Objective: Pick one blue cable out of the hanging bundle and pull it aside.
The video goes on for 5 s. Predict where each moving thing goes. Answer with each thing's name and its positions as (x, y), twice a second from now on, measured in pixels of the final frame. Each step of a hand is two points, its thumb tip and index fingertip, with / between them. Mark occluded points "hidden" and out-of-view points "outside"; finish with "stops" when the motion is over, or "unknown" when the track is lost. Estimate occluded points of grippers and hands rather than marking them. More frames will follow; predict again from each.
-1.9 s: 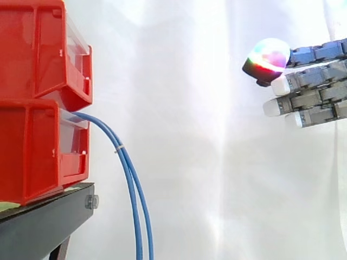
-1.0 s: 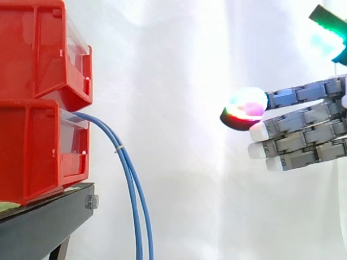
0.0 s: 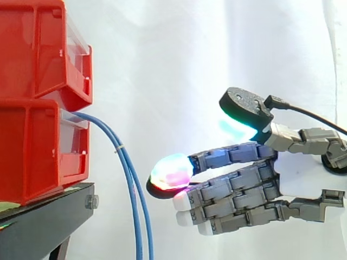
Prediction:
blue cable: (129, 164) (129, 164) (129, 164) (129, 164) (131, 164) (134, 163) (148, 160) (152, 158) (153, 157) (170, 145) (182, 134)
blue cable: (126, 165) (126, 165) (126, 165) (126, 165) (127, 165) (132, 164) (146, 160) (150, 159) (151, 158) (168, 146) (180, 136)
blue cable with small tie: (125, 166) (125, 166) (125, 166) (125, 166) (126, 166) (131, 165) (144, 162) (149, 161) (150, 159) (166, 147) (178, 136)
five-fingered robot hand: (222, 120)/(159, 174) (173, 158)/(110, 210) (159, 159)/(93, 212) (155, 149)/(85, 205) (152, 148)/(89, 200) (154, 142)/(95, 194) (152, 135)/(105, 175) (151, 121)/(108, 168) (146, 125)/(110, 164) (149, 116)/(118, 142) (153, 105)/(126, 125)

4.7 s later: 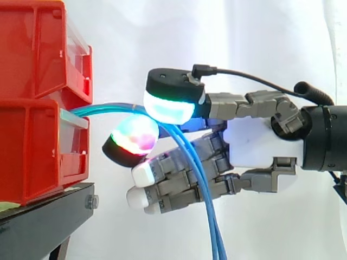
blue cable: (181, 137) (182, 132) (184, 127) (185, 126) (186, 124) (186, 123) (187, 122) (195, 117) stops
blue cable: (179, 138) (181, 134) (182, 129) (182, 128) (183, 126) (183, 124) (183, 123) (190, 119) (193, 118) stops
blue cable with small tie: (177, 139) (179, 135) (181, 130) (179, 129) (180, 128) (179, 125) (179, 124) (186, 121) (190, 120) stops
five-fingered robot hand: (153, 109)/(123, 129) (154, 102)/(128, 123) (155, 95)/(133, 118) (155, 95)/(134, 114) (154, 89)/(135, 112) (154, 90)/(137, 109) (156, 90)/(138, 108) (161, 94)/(138, 105) (163, 93)/(141, 104) (160, 88)/(145, 105) (161, 80)/(148, 103)

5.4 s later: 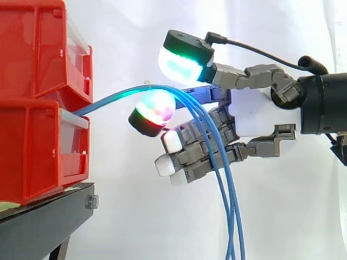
blue cable: (203, 112) (196, 113) (201, 110) (206, 107) (208, 106) (207, 107) (207, 107) (206, 104) (205, 101) (206, 99) (203, 106)
blue cable: (198, 113) (192, 114) (198, 112) (203, 110) (205, 110) (205, 110) (205, 109) (206, 108) (206, 106) (208, 104) (203, 108)
blue cable with small tie: (194, 115) (191, 116) (196, 114) (202, 112) (204, 112) (203, 112) (203, 111) (204, 110) (204, 108) (133, 154) (124, 165)
five-fingered robot hand: (165, 67)/(147, 99) (164, 81)/(153, 100) (168, 81)/(159, 99) (173, 81)/(164, 98) (176, 79)/(166, 98) (177, 75)/(165, 99) (178, 74)/(165, 99) (179, 75)/(167, 98) (181, 77)/(169, 97) (193, 101)/(168, 93) (185, 81)/(164, 97)

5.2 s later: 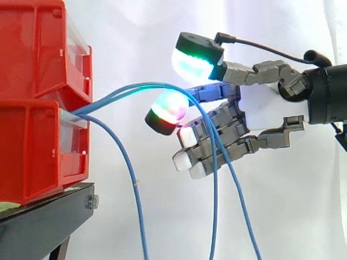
blue cable: (201, 110) (202, 110) (204, 111) (206, 112) (206, 112) (203, 116) (200, 123) (197, 132) (196, 135) (196, 132) (196, 130)
blue cable: (200, 110) (200, 109) (200, 108) (157, 142) (128, 163) stops
five-fingered robot hand: (179, 67)/(162, 99) (181, 78)/(167, 103) (184, 90)/(171, 106) (190, 99)/(173, 106) (187, 90)/(173, 105) (186, 93)/(176, 112) (189, 109)/(181, 123) (193, 116)/(185, 137) (193, 115)/(185, 143) (194, 119)/(186, 140) (194, 123)/(187, 137)

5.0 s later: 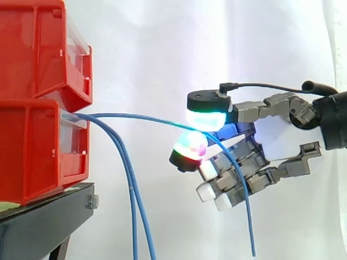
blue cable: (196, 130) (203, 130) (217, 141) (208, 132) (204, 128) (203, 127) (204, 128) (202, 128) (204, 130) (210, 130) (212, 138)
five-fingered robot hand: (194, 123)/(187, 137) (198, 124)/(193, 136) (208, 135)/(205, 146) (206, 128)/(199, 138) (205, 124)/(195, 135) (205, 123)/(193, 135) (202, 116)/(195, 135) (200, 122)/(199, 135) (202, 124)/(200, 136) (204, 124)/(202, 136) (207, 131)/(205, 143)

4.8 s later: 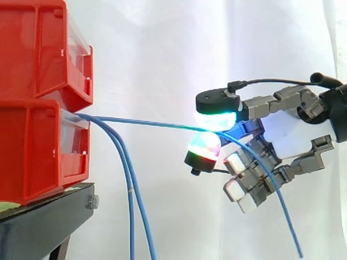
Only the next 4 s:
blue cable: (210, 132) (214, 147) (210, 147) (203, 167) (200, 175) stops
five-fingered robot hand: (204, 125)/(203, 137) (210, 140)/(209, 152) (207, 140)/(206, 152) (214, 165)/(211, 178) (218, 178)/(214, 191) (219, 181)/(215, 194) stops

